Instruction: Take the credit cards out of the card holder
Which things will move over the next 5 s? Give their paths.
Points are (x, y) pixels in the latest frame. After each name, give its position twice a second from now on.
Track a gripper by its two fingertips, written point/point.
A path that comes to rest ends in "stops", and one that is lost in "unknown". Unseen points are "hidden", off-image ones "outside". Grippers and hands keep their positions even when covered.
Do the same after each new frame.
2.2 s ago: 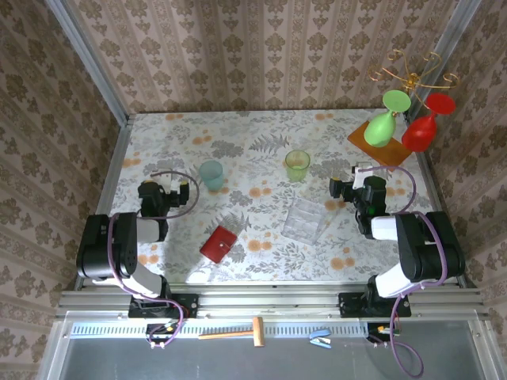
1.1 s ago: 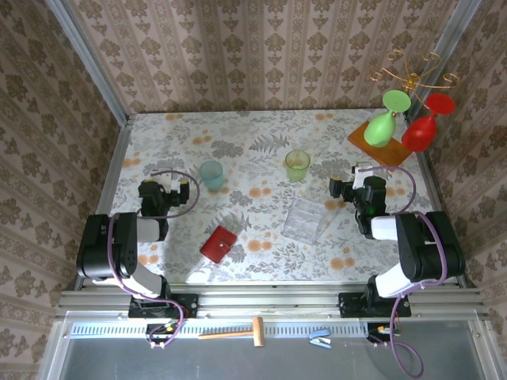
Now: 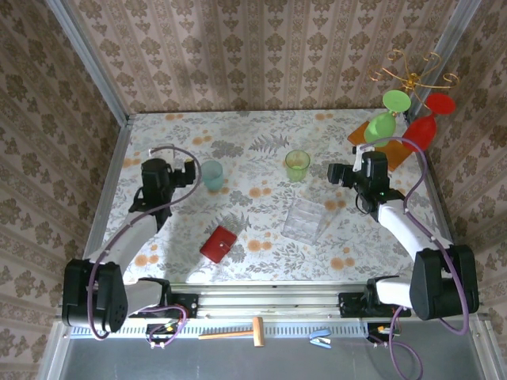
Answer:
clear plastic card tray: (303, 220) (303, 220) (303, 220) (303, 220) (303, 220) (303, 220) (303, 220) (303, 221) (293, 213) (280, 203) (267, 194)
robot's left gripper: (157, 162)/(187, 161) (168, 181)/(197, 181) (167, 187)/(197, 188) (180, 189)/(207, 193) (173, 193)/(202, 197) (174, 192)/(203, 196) (173, 191)/(202, 195) stops
robot's right gripper: (334, 166)/(360, 168) (326, 192)/(346, 195) (324, 199)/(341, 204) (323, 203)/(337, 208) (327, 205)/(336, 208) (322, 213)/(329, 215) (319, 211)/(325, 213) (320, 212)/(324, 213) (319, 210)/(319, 210) (291, 189)/(292, 189) (278, 178)/(278, 178)

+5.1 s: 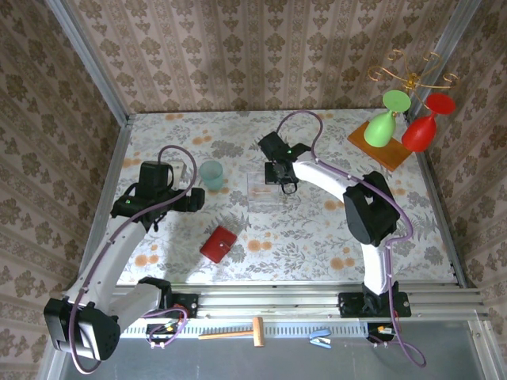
red card holder: (219, 244) (219, 244) (219, 244) (219, 244) (219, 244) (224, 246) (233, 245) (242, 242) (250, 240) stops
robot's left gripper: (170, 192)/(199, 195) (170, 192)/(199, 195) (174, 195)/(203, 198) (201, 216)/(227, 221) (205, 237)/(231, 242) (211, 245)/(236, 252) (220, 246)/(240, 250) (237, 243)/(257, 246) (239, 242)/(262, 243) (239, 231)/(262, 230) (228, 232)/(243, 227)
robot's right gripper: (278, 177)/(278, 177) (278, 180)/(280, 180) (277, 175)/(281, 175) (285, 175)/(292, 176) (290, 185)/(298, 185) (290, 186)/(298, 187) (290, 186)/(298, 187) (293, 189)/(301, 190) (300, 195)/(309, 196) (293, 200)/(301, 201) (271, 219)/(280, 218)

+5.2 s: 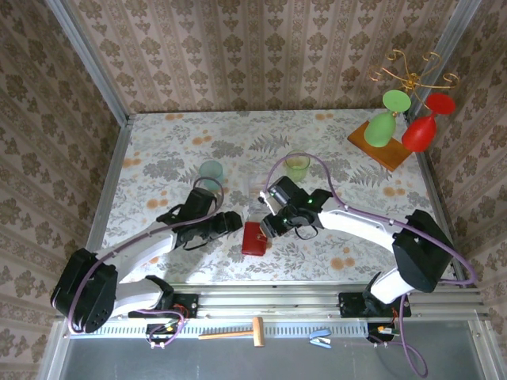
robot's left gripper: (226, 230)/(240, 224) (224, 227)/(236, 221) (221, 225)/(232, 218) (223, 227)/(234, 220) (225, 229)/(237, 222) (232, 229)/(244, 223) (247, 227)/(251, 224) (247, 232)/(249, 230) stops
robot's right gripper: (265, 229)/(272, 224) (263, 242)/(265, 229) (259, 244)/(259, 230) (258, 244)/(258, 232) (256, 237)/(256, 233) (257, 235)/(257, 235) (256, 234)/(256, 234) (258, 232)/(258, 231) (264, 228)/(265, 227) (262, 236)/(267, 228) (255, 237)/(260, 227)

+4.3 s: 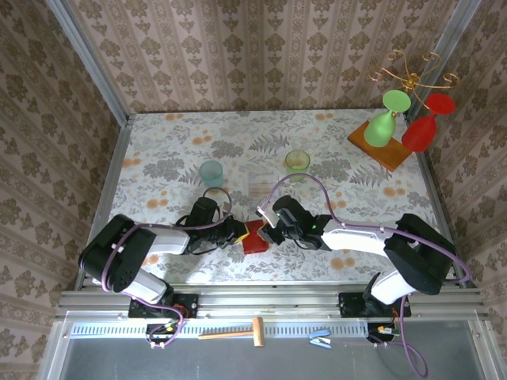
robot's left gripper: (247, 233)/(248, 232) (248, 233)/(249, 232) (248, 233)/(249, 232) (249, 232)/(249, 231) (249, 232)/(249, 231) (251, 228)/(254, 226) (246, 216)/(251, 213) (242, 220)/(248, 217) (241, 220)/(247, 217) (239, 216)/(244, 213) (235, 214)/(241, 210)
robot's right gripper: (261, 230)/(266, 223) (258, 236)/(262, 227) (257, 238)/(260, 229) (259, 229)/(260, 228) (271, 225)/(272, 225) (276, 222)/(284, 220) (266, 218)/(281, 218) (266, 224)/(279, 224) (273, 224)/(274, 224) (268, 223)/(268, 223) (261, 220)/(262, 220)

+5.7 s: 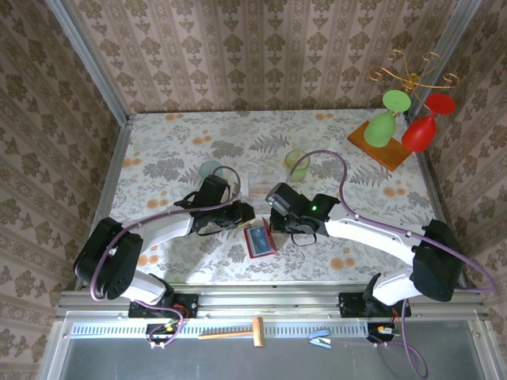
robot's left gripper: (250, 219)/(255, 216) (264, 217)/(269, 215) (274, 222)/(279, 220) (273, 227)/(277, 226) (275, 230)/(278, 228) (274, 231)/(277, 230) (270, 228)/(278, 224) (251, 218)/(261, 214) (242, 229)/(250, 226) (246, 229)/(253, 227) (255, 227)/(260, 225)
robot's right gripper: (277, 222)/(278, 222) (304, 228)/(304, 229) (301, 237)/(302, 237) (289, 234)/(290, 234) (291, 232)/(296, 233) (284, 224)/(287, 225) (281, 235)/(282, 236) (277, 236)/(278, 236) (275, 236)/(276, 236) (282, 232)/(283, 233) (281, 232)/(282, 232)

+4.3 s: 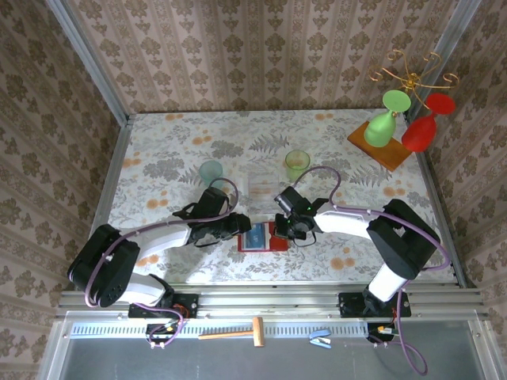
robot's left gripper: (244, 230)/(251, 227) (254, 225)/(260, 223) (255, 228)/(260, 226) (252, 232)/(257, 230) stops
robot's right gripper: (278, 233)/(279, 234) (283, 232)/(283, 233) (274, 230)/(275, 230) (265, 229)/(270, 231) (264, 231)/(268, 232) (265, 232)/(271, 234) (263, 230)/(268, 232) (261, 231)/(266, 234) (263, 232)/(269, 234) stops

